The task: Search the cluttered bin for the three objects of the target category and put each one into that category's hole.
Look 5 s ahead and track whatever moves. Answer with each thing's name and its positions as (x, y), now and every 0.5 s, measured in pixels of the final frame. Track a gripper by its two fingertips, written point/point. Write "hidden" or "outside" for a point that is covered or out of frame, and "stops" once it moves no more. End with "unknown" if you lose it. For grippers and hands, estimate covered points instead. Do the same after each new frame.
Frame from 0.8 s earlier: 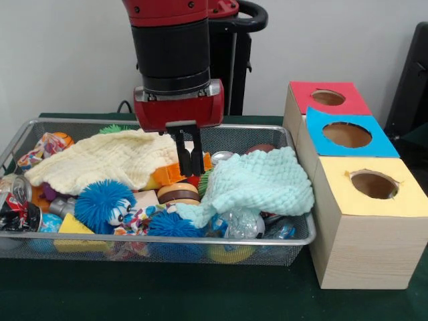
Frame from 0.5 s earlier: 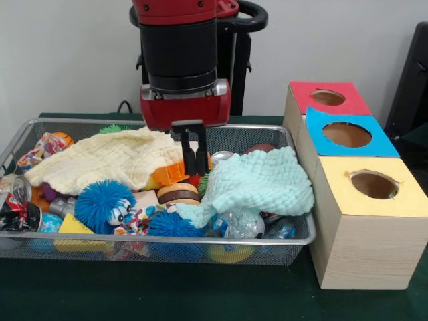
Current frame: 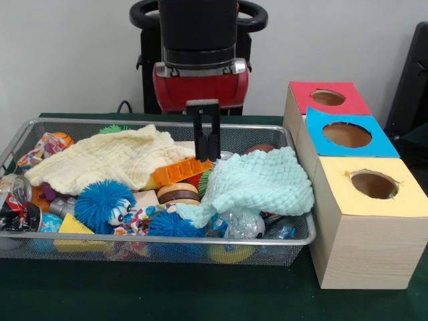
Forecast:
gripper: (202, 159)/(202, 159) (145, 155)/(145, 155) (68, 172)/(68, 172) (51, 189)/(51, 189) (60, 194)/(60, 194) (79, 203)/(79, 203) (98, 211)/(98, 211) (114, 213)/(102, 213) (117, 211)/(88, 210) (111, 214)/(83, 212) (121, 219)/(94, 218)

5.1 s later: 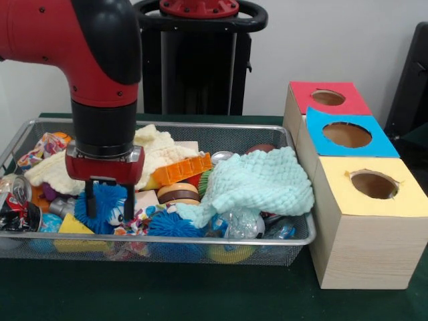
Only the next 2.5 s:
gripper: (122, 219)/(95, 218) (139, 220)/(112, 218) (138, 223)/(111, 222) (142, 237)/(116, 236) (145, 243)/(119, 242) (133, 245)/(132, 244)

